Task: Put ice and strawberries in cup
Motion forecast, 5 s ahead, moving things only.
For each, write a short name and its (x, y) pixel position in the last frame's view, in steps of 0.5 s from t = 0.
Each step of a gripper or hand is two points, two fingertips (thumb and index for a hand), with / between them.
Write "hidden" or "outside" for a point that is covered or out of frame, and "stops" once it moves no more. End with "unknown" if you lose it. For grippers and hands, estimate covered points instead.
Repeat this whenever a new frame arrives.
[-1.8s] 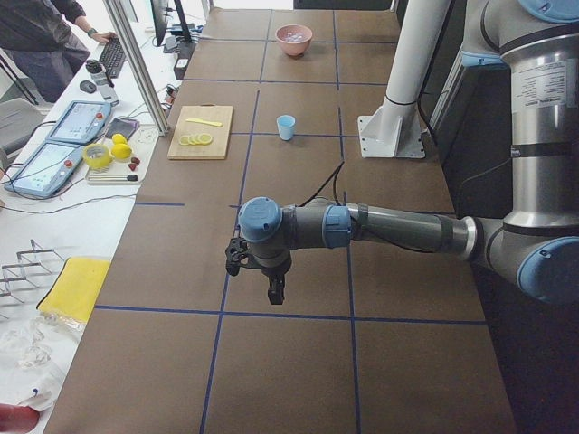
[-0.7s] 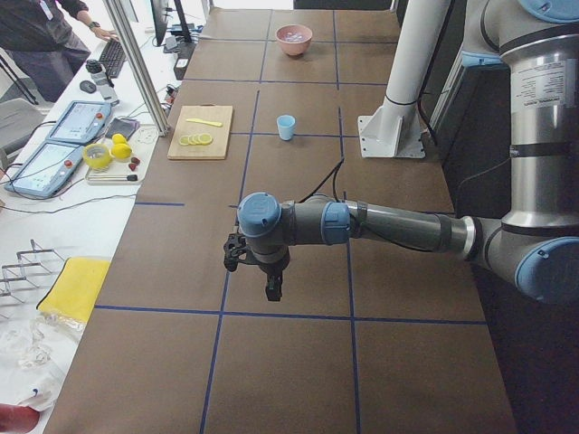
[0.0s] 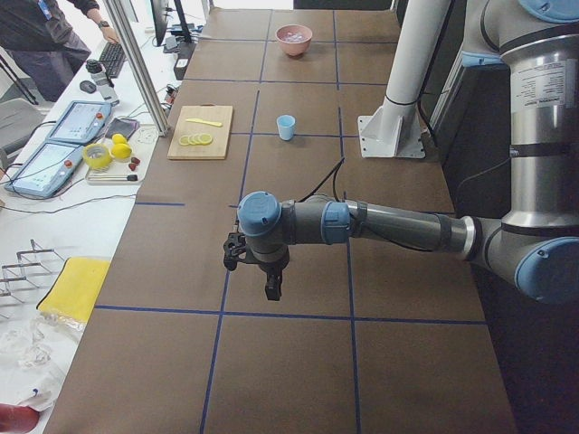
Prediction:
clear ice cube: (290, 37) (290, 37) (290, 37) (290, 37) (290, 37) (290, 37) (289, 36) (286, 32) (282, 41) (278, 52) (278, 68)
person's hand: (110, 41)/(119, 42) (98, 31)/(105, 33) (87, 21)/(92, 23) (77, 14)/(81, 15) outside outside outside outside outside outside outside
robot's right gripper: (294, 10)/(293, 4) (289, 24)/(288, 17) (288, 31)/(287, 24) (286, 37)/(286, 30) (289, 40)/(288, 33) (292, 41)/(291, 35) (292, 41)/(291, 38) (288, 37)/(288, 35) (282, 28)/(282, 26) (277, 43)/(276, 41) (280, 72)/(280, 69)

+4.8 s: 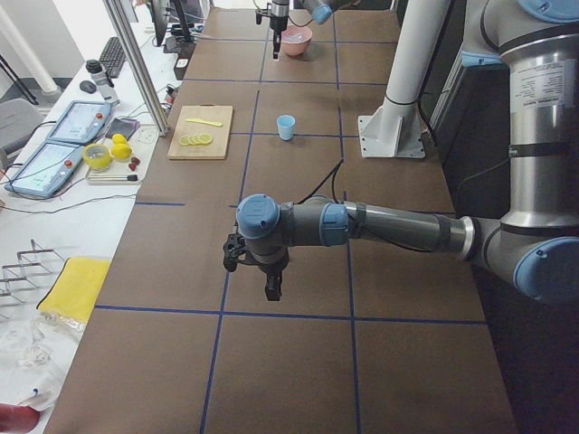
clear ice cube: (275, 58) (281, 81) (287, 104) (285, 112) (284, 118) hidden hidden hidden hidden hidden hidden
robot's right gripper: (277, 61)/(277, 58) (285, 86)/(285, 83) (289, 107)/(289, 104) (286, 117)/(287, 113) (285, 120)/(286, 114) (285, 121)/(287, 108) (285, 108)/(285, 95) (288, 80)/(285, 68) (288, 55)/(284, 45) (290, 36)/(284, 26) (296, 30)/(289, 22)

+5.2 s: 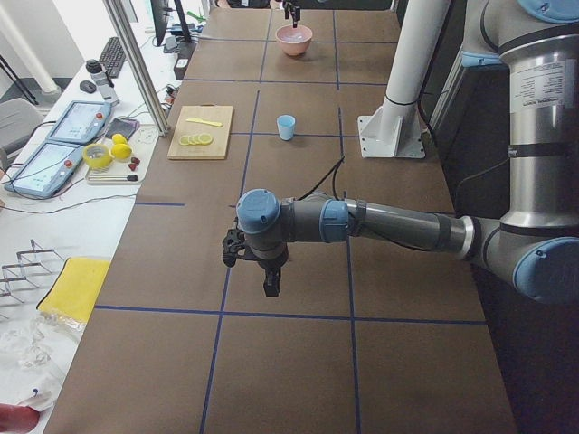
clear ice cube: (297, 38) (297, 38) (297, 38) (297, 38) (297, 38) (297, 38) (296, 37) (293, 33) (289, 29) (278, 32) (279, 70)
robot's right gripper: (297, 32)/(289, 24) (298, 37)/(290, 30) (298, 39)/(292, 33) (298, 40)/(292, 35) (299, 42)/(293, 37) (300, 43)/(294, 38) (299, 43)/(296, 39) (298, 42)/(296, 40) (291, 32)/(289, 30) (278, 41)/(277, 39) (281, 76)/(281, 74)

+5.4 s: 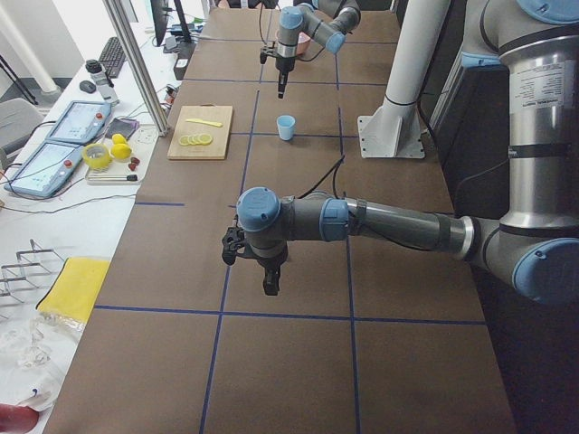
robot's right gripper: (283, 99)/(284, 96) (284, 116)/(285, 113) (286, 120)/(288, 112) (281, 117)/(284, 104) (278, 89)/(278, 78) (286, 54)/(282, 44) (297, 34)/(291, 27) (303, 31)/(296, 23) (302, 33)/(295, 26) (303, 38)/(296, 31) (304, 40)/(298, 33)

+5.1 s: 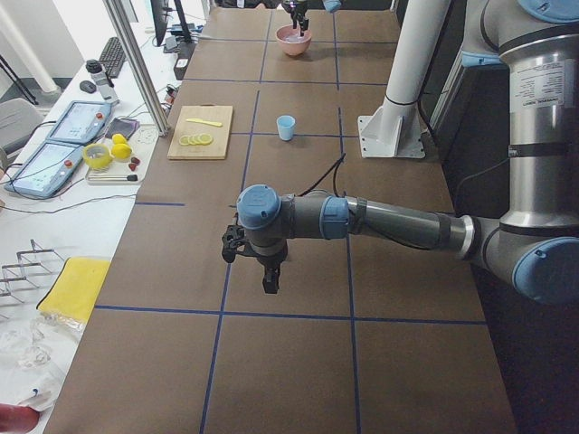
clear ice cube: (300, 37) (300, 37) (298, 35) (293, 33) (282, 37) (277, 56) (280, 86) (284, 111) (287, 118) hidden hidden
robot's right gripper: (304, 40)/(298, 34) (304, 41)/(299, 36) (302, 40)/(300, 38) (298, 36)/(296, 34) (282, 39)/(282, 37) (274, 62)/(274, 60) (281, 91)/(281, 88) (286, 115)/(287, 111) (289, 120)/(289, 115) (288, 122)/(290, 108) (282, 116)/(283, 103)

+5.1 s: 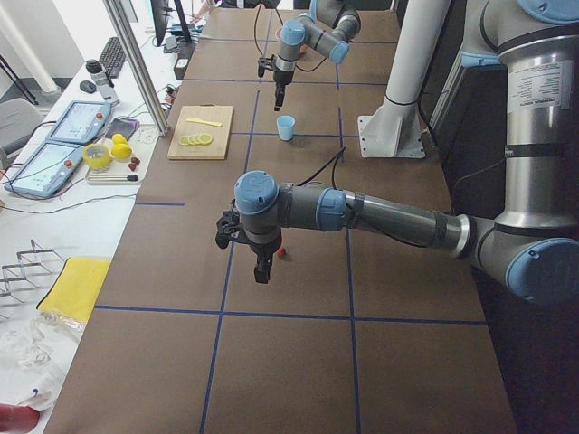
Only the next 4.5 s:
robot's left gripper: (268, 279)/(274, 249) (251, 266)/(261, 237) (241, 260)/(253, 231) (242, 256)/(255, 228) (249, 254)/(257, 227) (258, 259)/(264, 234) (265, 266)/(270, 242) (276, 262)/(279, 239) (280, 260)/(283, 238) (281, 258)/(283, 242)
robot's right gripper: (280, 114)/(280, 101) (269, 80)/(268, 68) (267, 39)/(265, 30) (279, 11)/(274, 3) outside stops

